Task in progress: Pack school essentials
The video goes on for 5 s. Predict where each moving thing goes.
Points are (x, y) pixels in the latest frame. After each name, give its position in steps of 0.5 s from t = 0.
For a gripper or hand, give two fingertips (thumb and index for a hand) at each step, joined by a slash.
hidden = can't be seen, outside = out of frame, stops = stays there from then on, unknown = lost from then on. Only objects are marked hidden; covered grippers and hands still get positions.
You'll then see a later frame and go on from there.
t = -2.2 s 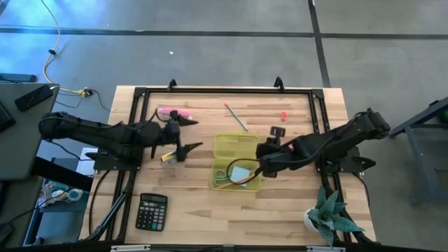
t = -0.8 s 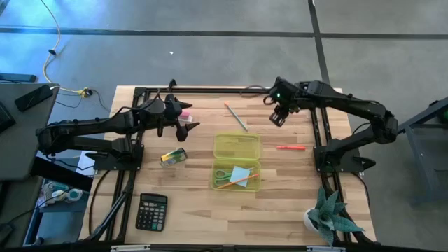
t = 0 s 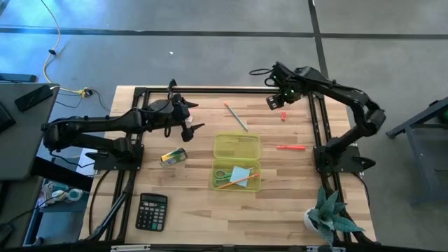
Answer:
small red pencil sharpener: (283, 116) (283, 116) (283, 116) (283, 116) (283, 116) (283, 116) (283, 116) hidden hidden hidden (248, 169)
robot's right gripper: (279, 105)/(286, 102) (281, 111)/(288, 109) (281, 115)/(287, 114) (281, 116)/(289, 115) (281, 117)/(288, 116) (282, 119)/(286, 119) (282, 118)/(284, 117) (272, 123)/(274, 122) (258, 136)/(260, 133) (254, 160)/(255, 157) (251, 174)/(251, 170)

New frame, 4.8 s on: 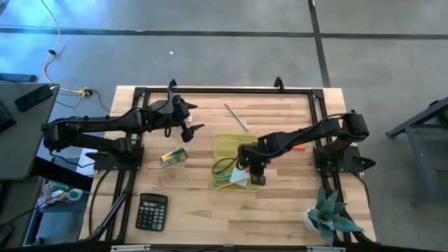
human hand: outside outside outside outside (172, 236)/(177, 221) (177, 231)/(184, 216) (183, 227)/(192, 212) stops
robot's left gripper: (198, 107)/(204, 124) (198, 107)/(204, 124) (199, 96)/(205, 114) (211, 83)/(214, 101) (219, 85)/(220, 102) (228, 91)/(227, 107) (230, 96)/(227, 111) (230, 98)/(227, 112) (228, 102)/(225, 112) (229, 102)/(228, 110) (229, 104)/(228, 107)
robot's right gripper: (251, 172)/(251, 169) (251, 174)/(252, 166) (251, 158)/(253, 149) (256, 132)/(261, 125) (257, 126)/(262, 119) (256, 125)/(262, 119) (256, 125)/(262, 119) (256, 125)/(262, 119) (256, 125)/(262, 119) (255, 126)/(261, 120) (254, 129)/(259, 123)

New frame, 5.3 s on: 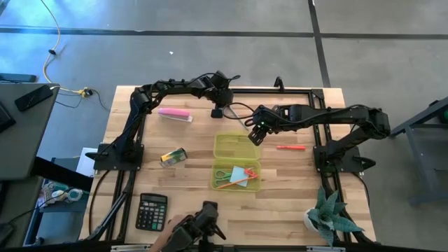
human hand: (183, 225)/(193, 213) (180, 227)/(188, 216) (171, 232)/(178, 220) (158, 240)/(164, 227) outside outside outside outside outside outside outside
robot's left gripper: (229, 105)/(228, 106) (226, 105)/(226, 105) (223, 99)/(223, 99) (215, 99)/(215, 99) (211, 109)/(211, 109) stops
robot's right gripper: (254, 129)/(259, 123) (250, 126)/(256, 120) (249, 117)/(254, 111) (244, 99)/(251, 93) (239, 97)/(246, 90) (236, 110)/(242, 103) (236, 121)/(242, 115) (239, 124)/(243, 120) (244, 122)/(244, 122) (254, 114)/(254, 114) (256, 125)/(256, 125)

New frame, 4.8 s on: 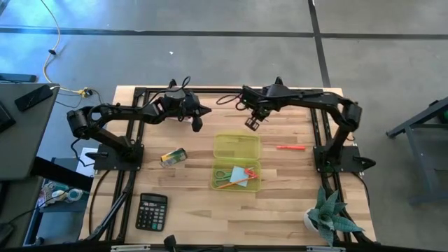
robot's left gripper: (211, 110)/(211, 110) (211, 110)/(211, 110) (212, 113)/(212, 113) (214, 117)/(214, 117) stops
robot's right gripper: (258, 116)/(258, 116) (254, 153)/(254, 152) (245, 172)/(245, 172) (245, 178)/(245, 178) (244, 179)/(246, 175) (248, 169)/(252, 164) (277, 145)/(281, 140) (291, 144)/(295, 140) (288, 146)/(292, 138) (285, 151)/(287, 143) (285, 152)/(287, 146)

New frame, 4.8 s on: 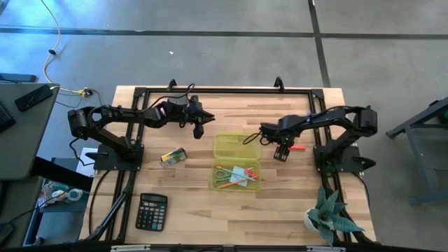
red marker: (291, 147) (292, 151) (282, 150) (266, 155) (245, 167) (243, 168) stops
robot's left gripper: (214, 117)/(215, 119) (214, 117)/(215, 119) (214, 117)/(214, 119) (214, 117)/(214, 120) (212, 119)/(212, 122) (212, 119)/(212, 122) (211, 117)/(212, 121) (209, 112)/(211, 120) (197, 117)/(200, 124) (185, 136)/(188, 143) (178, 143)/(182, 150)
robot's right gripper: (284, 152)/(287, 144) (286, 150)/(286, 149) (284, 147)/(284, 147) (255, 144)/(255, 143) (236, 156)/(236, 155) (237, 167)/(237, 166) (238, 170)/(238, 167) (242, 164)/(243, 156) (251, 142)/(253, 135) (254, 135)/(256, 128) (254, 135)/(256, 128)

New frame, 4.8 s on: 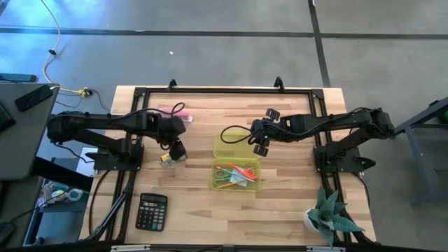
green and yellow stationery pack: (174, 157) (174, 157) (174, 157) (174, 157) (174, 157) hidden hidden (196, 154) (212, 145) (214, 140) (215, 140)
robot's left gripper: (179, 140)/(183, 147) (174, 144)/(178, 151) (174, 148)/(178, 156) (173, 154)/(177, 161) (174, 156)/(177, 162) (175, 159)/(176, 162) (178, 157)/(179, 160) (197, 156)/(197, 160) (210, 143)/(210, 147) (213, 139)/(215, 143) (214, 139)/(215, 142)
robot's right gripper: (254, 135)/(256, 128) (254, 135)/(256, 128) (254, 135)/(256, 128) (254, 135)/(257, 128) (254, 135)/(257, 128) (254, 137)/(257, 130) (252, 145)/(256, 139) (243, 157)/(248, 153) (232, 155)/(238, 154) (225, 142)/(230, 143) (224, 145)/(228, 144)

